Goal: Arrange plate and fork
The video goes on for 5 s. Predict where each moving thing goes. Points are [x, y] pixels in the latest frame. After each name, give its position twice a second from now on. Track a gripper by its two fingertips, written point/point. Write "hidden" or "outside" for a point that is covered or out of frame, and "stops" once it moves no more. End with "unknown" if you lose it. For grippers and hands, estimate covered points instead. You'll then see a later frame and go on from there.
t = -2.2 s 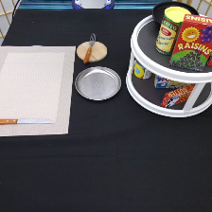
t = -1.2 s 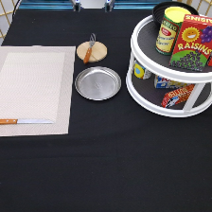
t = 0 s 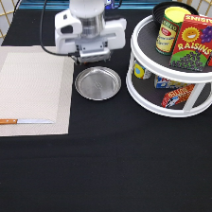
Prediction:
round metal plate: [98, 83] [98, 83] [98, 83] [95, 84] [88, 83] [76, 82] [61, 84] [46, 86] [34, 87] [30, 86] [27, 86]
gripper: [80, 61]/[104, 58] [83, 78]/[105, 75] [85, 84]/[106, 81] [84, 85]/[105, 82] [75, 84]/[96, 82] [62, 84]/[83, 83] [48, 86]/[70, 86] [34, 86]/[56, 87] [21, 84]/[43, 84] [15, 81]/[37, 82] [20, 76]/[44, 78]

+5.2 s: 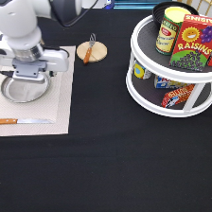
gripper: [26, 74]/[50, 76] [42, 71]/[66, 76] [55, 67]/[80, 73] [65, 56]/[89, 61] [71, 45]/[94, 49] [82, 39]/[104, 41] [87, 35]/[109, 35] [81, 35]/[102, 34] [80, 42]/[100, 43] [80, 46]/[99, 47] [80, 50]/[99, 51]

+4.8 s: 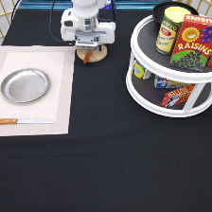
fork with wooden handle: [90, 49] [90, 49] [89, 49] [86, 47] [79, 40] [67, 36] [55, 33] [54, 35] [52, 37] [48, 41] [41, 47]
gripper: [80, 48]/[99, 49] [80, 50]/[99, 51] [81, 50]/[94, 51] [85, 50]/[88, 51] [79, 42]/[82, 42] [62, 36]/[65, 37] [53, 35]/[55, 36] [54, 36]/[56, 38] [52, 38]/[52, 40] [49, 42]/[48, 43] [37, 50]/[36, 52]

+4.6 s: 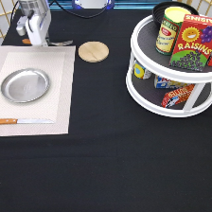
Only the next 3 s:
fork with wooden handle: [47, 42] [40, 48] [37, 50] [36, 52] [36, 53] stops
gripper: [47, 44]/[46, 45] [36, 50]/[35, 52] [37, 50]/[37, 52] [35, 52]/[34, 55] [36, 53]/[36, 55] [37, 45]/[36, 56] [39, 32]/[40, 44]

